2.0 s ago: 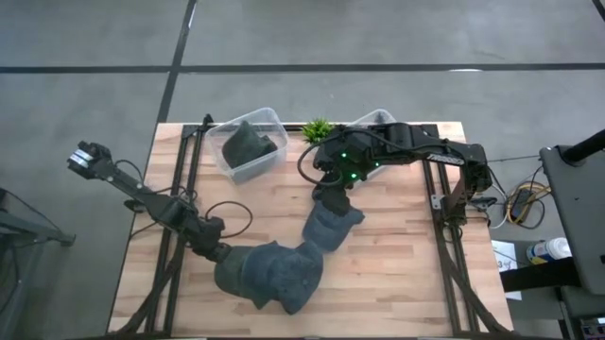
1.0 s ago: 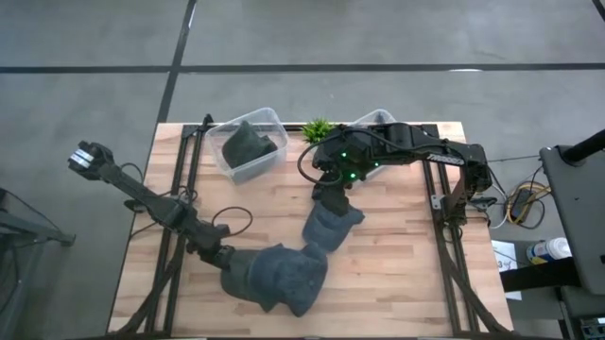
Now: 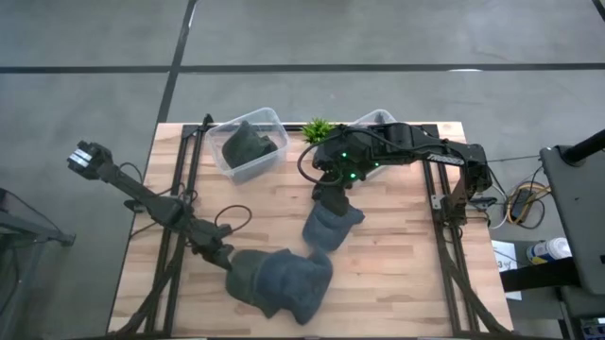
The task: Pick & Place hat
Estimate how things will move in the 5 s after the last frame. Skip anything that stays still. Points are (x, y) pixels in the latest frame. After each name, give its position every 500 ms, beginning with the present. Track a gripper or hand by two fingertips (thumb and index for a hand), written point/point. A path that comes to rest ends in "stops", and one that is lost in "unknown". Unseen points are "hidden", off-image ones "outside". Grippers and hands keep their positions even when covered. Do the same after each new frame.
dark green cap: (263, 280) (264, 266) (260, 230) (266, 199) (257, 153) (244, 129) (250, 130) (255, 129) (261, 129) (264, 130) (257, 124)
navy blue cap: (296, 283) (298, 281) (290, 267) (291, 258) (288, 250) stops
robot's left gripper: (231, 272)/(231, 272) (234, 258)/(234, 258) (226, 229)/(226, 229) (231, 209)/(231, 209) (221, 172)/(221, 172) (208, 148)/(208, 148) (224, 143)/(224, 143) (230, 142)/(230, 142) (231, 133)/(231, 133) (239, 135)/(239, 135) (226, 130)/(226, 130)
robot's right gripper: (313, 198)/(315, 190) (321, 193)/(322, 185) stops

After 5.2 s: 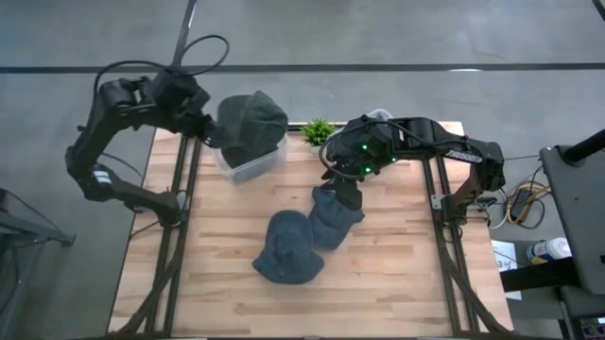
dark green cap: (252, 120) (254, 136) (251, 137) (248, 141) (240, 149) (237, 154) stops
clear plastic bin: (247, 145) (247, 145) (247, 145) (245, 146) (236, 148) stops
human hand: outside outside outside outside outside outside outside outside (90, 154)/(84, 168) (117, 65)/(113, 77) (147, 30)/(146, 40)
robot's left gripper: (221, 129)/(221, 129) (225, 139)/(225, 139) (221, 133)/(221, 133) (223, 145)/(223, 145) (220, 158)/(220, 158) (220, 162)/(220, 162) (224, 162)/(224, 162) (228, 164)/(228, 164) (229, 165)/(229, 165) (231, 164)/(233, 166) (224, 139)/(231, 144)

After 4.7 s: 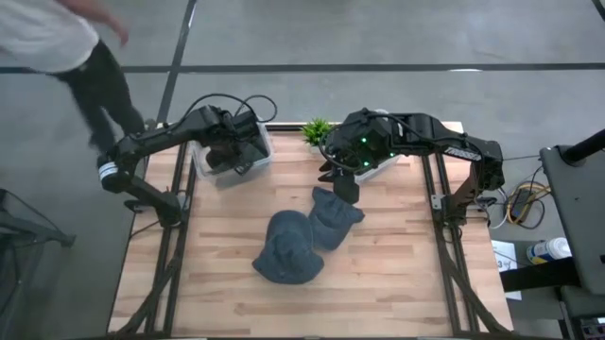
human hand: (127, 35)/(123, 46) (157, 27)/(157, 37) (185, 17)/(179, 24) (275, 5)/(265, 8) outside outside outside outside outside outside outside
robot's left gripper: (230, 154)/(234, 158) (226, 136)/(232, 141) (222, 114)/(230, 118) (234, 113)/(241, 118) (256, 156)/(260, 163) (261, 184)/(265, 191) stops
robot's right gripper: (319, 180)/(320, 172) (319, 182)/(320, 174) (320, 182)/(321, 175) (330, 185)/(331, 177) (345, 180)/(348, 174) (359, 206)/(364, 202) (332, 252)/(338, 239) (323, 251)/(327, 233) (321, 259)/(323, 241) (327, 257)/(329, 239) (320, 259)/(324, 241)

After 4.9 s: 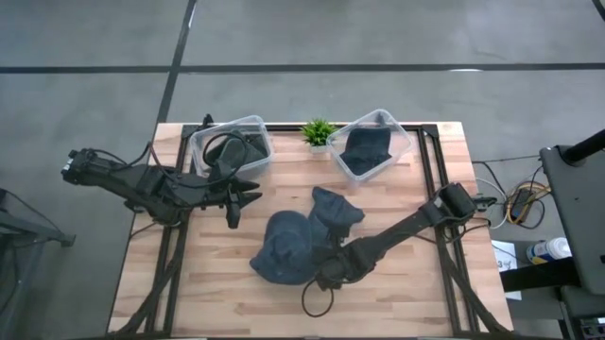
navy blue cap: (332, 219) (331, 216) (331, 213) (327, 210) (322, 212) (317, 212) (315, 204) (315, 184) (316, 165) (309, 149) (293, 139)
navy blue cap: (286, 250) (285, 249) (285, 247) (284, 246) (279, 247) (273, 250) stops
robot's left gripper: (259, 185)/(261, 193) (259, 186)/(261, 193) (259, 187)/(262, 194) (259, 187)/(262, 194) (259, 187)/(261, 194) (259, 187)/(261, 195) (259, 186)/(262, 194) (259, 186)/(262, 194) (257, 173)/(260, 181) (261, 160)/(265, 170) (271, 159)/(276, 169)
robot's right gripper: (320, 259)/(324, 241) (321, 256)/(325, 237) (319, 244)/(324, 228) (318, 239)/(320, 234) (326, 233)/(326, 233) (333, 225)/(333, 225) (347, 187)/(347, 187) (374, 146)/(374, 146) (374, 155)/(374, 155) (346, 147)/(346, 147) (325, 136)/(325, 136)

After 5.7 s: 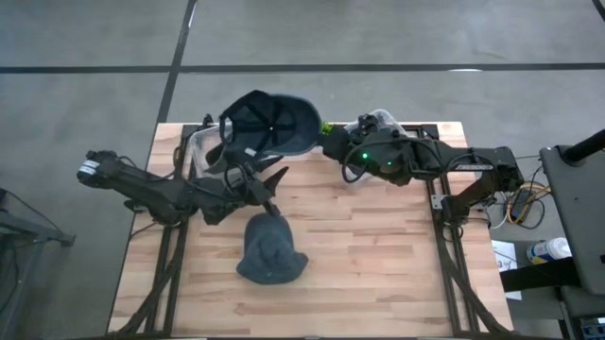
navy blue cap: (270, 126) (268, 126) (266, 127) (264, 129) (262, 130) (263, 136) (274, 167) (275, 201) (272, 214) (272, 220) (272, 225)
robot's left gripper: (281, 155)/(286, 164) (278, 155)/(284, 164) (277, 149)/(282, 158) (277, 149)/(283, 158) (277, 145)/(282, 152) (280, 152)/(281, 152) (282, 173)/(282, 174) (270, 206)/(270, 206) (268, 213)/(268, 214) (271, 216)/(271, 216) (271, 219)/(271, 219)
robot's right gripper: (317, 137)/(317, 137) (316, 135)/(316, 135) (314, 135)/(314, 135) (312, 137)/(312, 137) (311, 139)/(311, 139) (309, 141)/(310, 142) (322, 147)/(324, 140) (334, 187)/(329, 169) (326, 206)/(318, 190) (311, 213)/(304, 197) (308, 213)/(303, 204)

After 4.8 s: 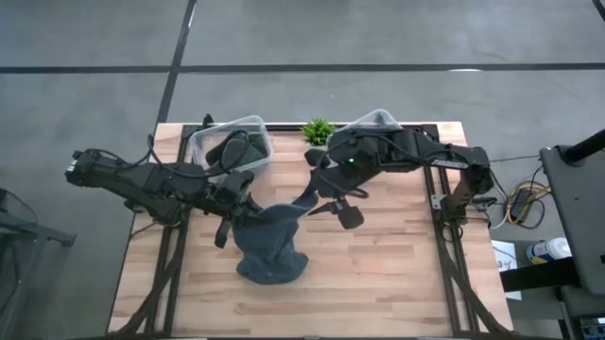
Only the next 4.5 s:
navy blue cap: (272, 224) (272, 227) (281, 219) (317, 166) (352, 114) (360, 119) (367, 135) (366, 142) (365, 147) (365, 152)
robot's left gripper: (271, 218)/(271, 218) (271, 218)/(271, 218) (275, 200)/(274, 210) (267, 173)/(268, 185) (267, 176)/(269, 188) (267, 175)/(269, 188) (267, 173)/(269, 185) stops
robot's right gripper: (309, 215)/(301, 201) (308, 211)/(308, 211) (313, 207)/(313, 207) (347, 175)/(347, 175) (380, 115)/(380, 115) (385, 117)/(385, 117) (394, 137)/(394, 137) (388, 146)/(388, 146) (380, 149)/(380, 149) (370, 151)/(369, 151)

